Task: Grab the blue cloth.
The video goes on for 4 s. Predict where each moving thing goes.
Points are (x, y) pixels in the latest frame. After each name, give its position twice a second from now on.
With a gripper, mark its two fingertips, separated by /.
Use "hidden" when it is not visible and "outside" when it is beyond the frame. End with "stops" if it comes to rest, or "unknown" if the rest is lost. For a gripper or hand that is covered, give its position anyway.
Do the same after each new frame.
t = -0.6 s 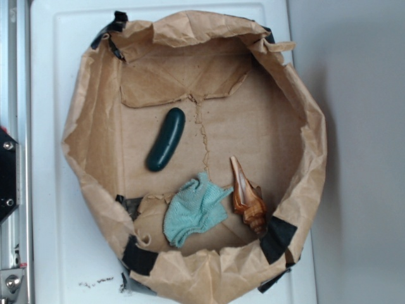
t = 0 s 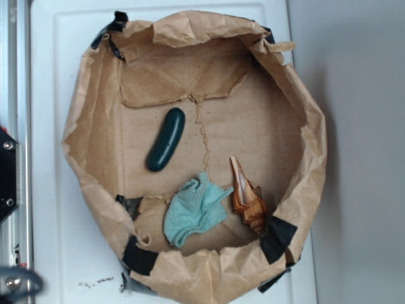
light blue cloth: (195, 209) hidden hidden hidden (195, 209) (195, 209) (195, 209) (202, 206) (218, 191)
robot's right gripper: outside (139, 195)/(156, 288) (179, 198)/(196, 282) (201, 168)/(222, 241) (213, 145)/(233, 208) (186, 173)/(197, 233) (190, 196)/(202, 244) (198, 200)/(206, 224) (221, 163)/(231, 184)

